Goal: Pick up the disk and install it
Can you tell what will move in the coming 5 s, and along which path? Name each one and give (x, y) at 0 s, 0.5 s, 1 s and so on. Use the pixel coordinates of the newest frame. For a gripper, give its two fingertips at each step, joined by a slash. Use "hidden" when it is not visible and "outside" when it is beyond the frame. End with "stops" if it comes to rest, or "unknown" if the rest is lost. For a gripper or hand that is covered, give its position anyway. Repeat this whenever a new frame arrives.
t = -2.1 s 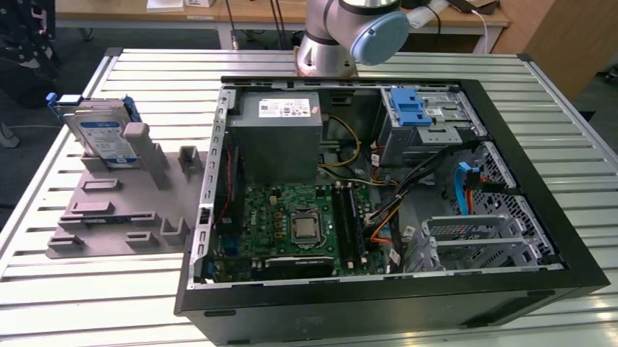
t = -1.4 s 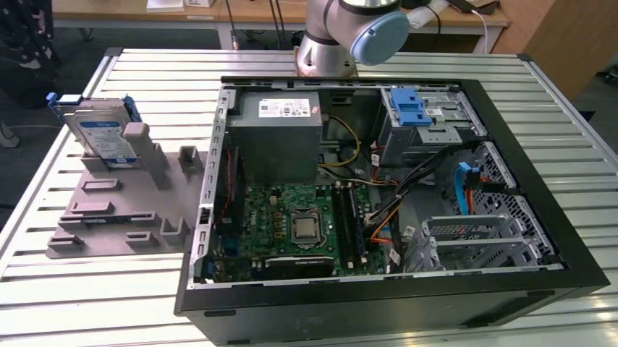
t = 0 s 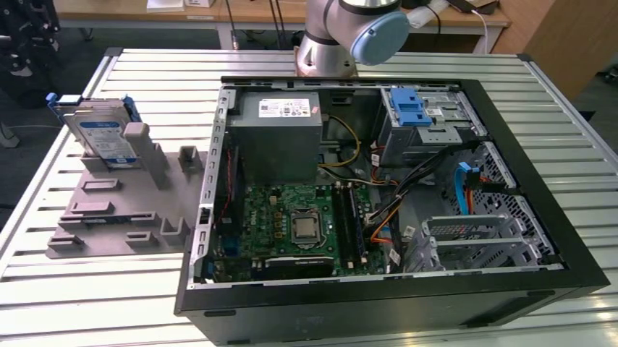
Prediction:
gripper: (61, 76)/(48, 90) (63, 71)/(43, 93) (64, 73)/(44, 94) (67, 76)/(47, 98) (68, 79)/(49, 101) (69, 81)/(51, 102) (70, 83)/(53, 105) (72, 87)/(55, 108) (74, 89)/(57, 111) (76, 92)/(59, 113) (77, 94)/(62, 116)

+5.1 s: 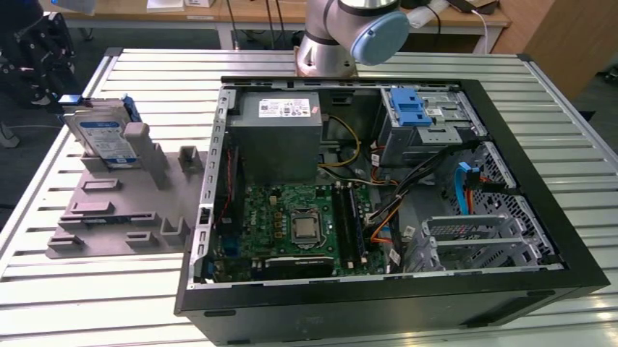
gripper: (78, 95)/(62, 117) (79, 97)/(63, 119) (80, 98)/(64, 120) (80, 98)/(64, 120) (80, 97)/(65, 119) (82, 99)/(67, 121) (84, 102)/(69, 123) (85, 103)/(70, 124) (85, 103)/(70, 124) stops

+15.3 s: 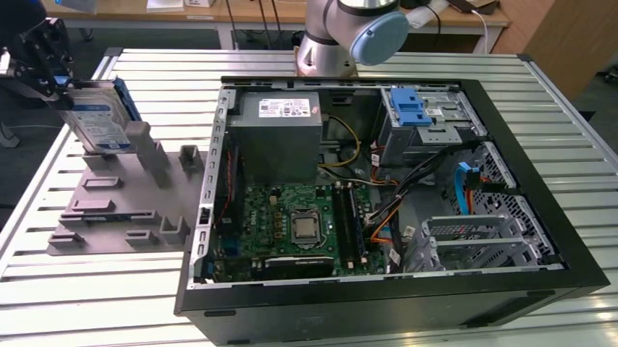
gripper: (77, 101)/(70, 113) (75, 99)/(68, 110) (74, 96)/(67, 108) (73, 96)/(66, 108) (73, 96)/(66, 108) (73, 96)/(66, 108) (73, 96)/(66, 108) (73, 96)/(66, 108) (73, 95)/(65, 107) (71, 93)/(64, 105) (70, 91)/(62, 103)

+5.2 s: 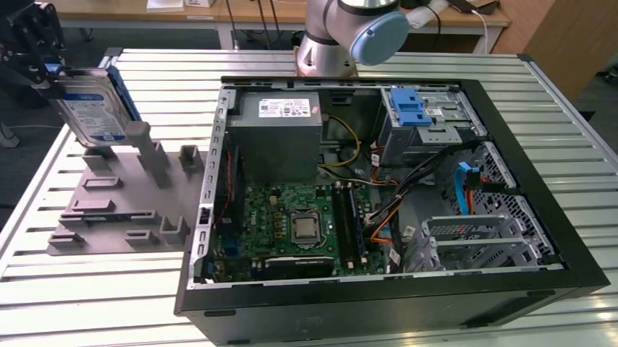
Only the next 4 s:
hard disk in blue caddy: (92, 105) (90, 103) (89, 101) (88, 98) (87, 96) (85, 93) (84, 91) (83, 88) (81, 85)
gripper: (69, 90)/(62, 102) (68, 88)/(60, 100) (66, 85)/(58, 97) (64, 82)/(56, 94) (62, 80)/(54, 91) (61, 77)/(53, 89) (59, 74)/(50, 86) (57, 71)/(48, 83) (55, 68)/(46, 80)

